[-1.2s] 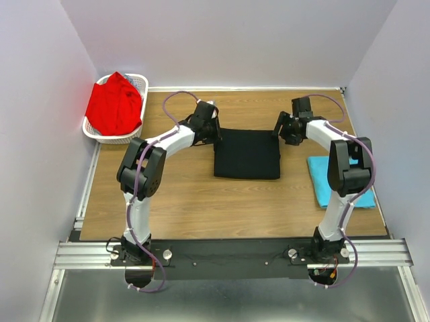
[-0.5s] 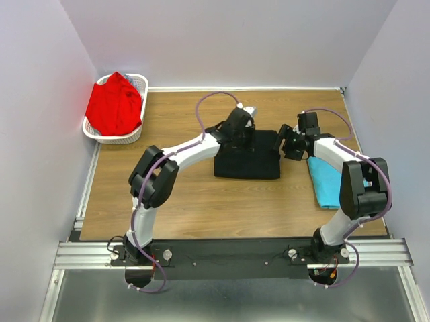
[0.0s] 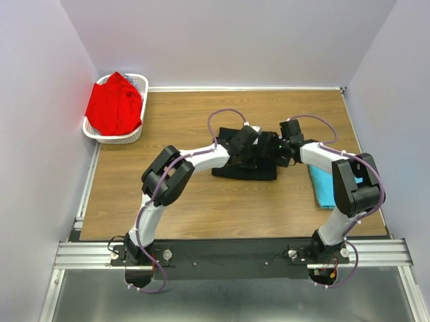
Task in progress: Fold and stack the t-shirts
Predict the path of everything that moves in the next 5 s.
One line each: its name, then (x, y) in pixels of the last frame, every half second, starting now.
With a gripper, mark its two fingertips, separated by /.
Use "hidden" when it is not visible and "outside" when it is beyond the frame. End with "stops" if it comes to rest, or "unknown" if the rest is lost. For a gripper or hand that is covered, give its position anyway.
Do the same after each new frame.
black folded t-shirt: (245, 155) (236, 144) (236, 144) (236, 144) (236, 144) (242, 143) (267, 139) (301, 138) (323, 147) (332, 152) (338, 164)
robot's left gripper: (254, 166)/(256, 166) (233, 155)/(235, 155) (235, 152)/(237, 152) (236, 153)/(238, 153) (238, 145)/(240, 145) (234, 131)/(237, 131) (234, 132)/(236, 132) (234, 132)/(236, 132) (235, 133)/(237, 133) (237, 134)/(239, 135) (240, 136)/(242, 137)
robot's right gripper: (258, 156)/(272, 163) (262, 147)/(276, 156) (257, 148)/(269, 158) (245, 146)/(255, 157) (252, 154)/(252, 154) (265, 155)/(265, 155) (289, 143)/(289, 143) (320, 143)/(320, 143) (345, 146)/(345, 146) (357, 145)/(357, 145) (360, 151)/(360, 152)

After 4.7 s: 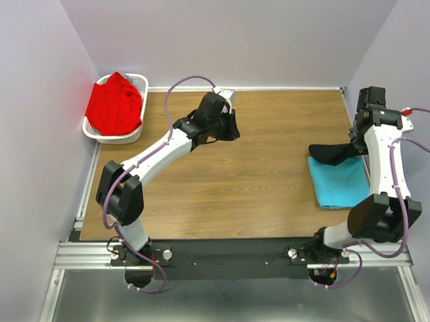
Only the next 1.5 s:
black folded t-shirt: (335, 153) (341, 172) (339, 176) (339, 176)
robot's left gripper: (237, 135)/(240, 135) (243, 139)/(245, 139) (244, 139)/(246, 139) (207, 139)/(211, 139)
robot's right gripper: (358, 146)/(358, 146) (355, 144)/(366, 166) (324, 134)/(340, 153) (247, 142)/(266, 149)

